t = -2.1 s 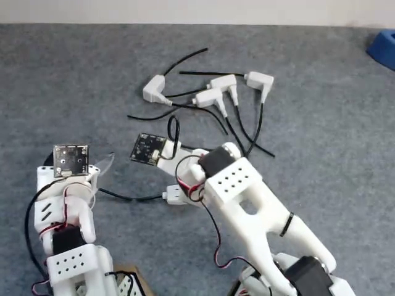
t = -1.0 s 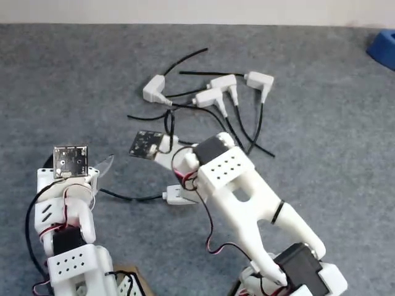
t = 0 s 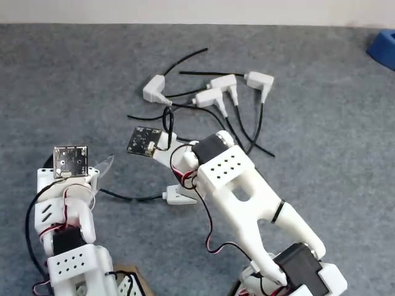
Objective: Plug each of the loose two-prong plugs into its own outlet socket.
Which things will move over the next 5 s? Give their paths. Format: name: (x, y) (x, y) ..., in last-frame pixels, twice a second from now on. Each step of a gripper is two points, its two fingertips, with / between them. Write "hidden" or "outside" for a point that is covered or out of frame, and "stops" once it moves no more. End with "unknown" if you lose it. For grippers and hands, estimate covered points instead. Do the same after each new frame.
white plug with black cord: hidden hidden hidden hidden hidden hidden (196, 191) (196, 191) (196, 191) (196, 186) (199, 165)
left gripper: (54, 154)/(114, 155) (54, 154)/(114, 155) (54, 154)/(114, 155) (54, 154)/(113, 154) (53, 152)/(113, 153) (52, 152)/(112, 153) (65, 154)/(124, 160) (124, 162)/(175, 193) (163, 177)/(191, 217) (178, 178)/(187, 211) (181, 159)/(187, 185)
right gripper: (182, 183)/(177, 192) (183, 181)/(178, 189) (187, 183)/(183, 191) (189, 185)/(184, 194) (190, 188)/(185, 197) (193, 179)/(187, 188) (221, 140)/(217, 144) (323, 102)/(333, 104) (321, 138)/(330, 141) (311, 157)/(320, 160) (306, 161)/(316, 163)

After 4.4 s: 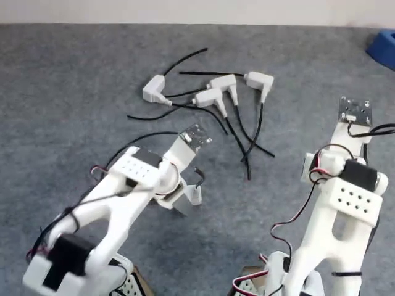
white outlet socket with black cord: (184, 195) hidden hidden (194, 145) stops
white plug with black cord: (196, 191) (199, 170) (202, 149) (204, 142) stops
left gripper: (178, 181)/(186, 216) (181, 163)/(187, 190) (183, 145)/(188, 164) (173, 119)/(179, 131) (150, 133)/(161, 141) (125, 158)/(143, 163) (122, 173)/(141, 181) (122, 181)/(141, 191) stops
right gripper: (312, 157)/(321, 160) (307, 160)/(316, 163) (303, 163)/(312, 166) (294, 180)/(304, 181) (278, 186)/(288, 186) (259, 188)/(270, 188) (265, 197)/(276, 198) (294, 204)/(303, 208) (299, 215)/(307, 219) stops

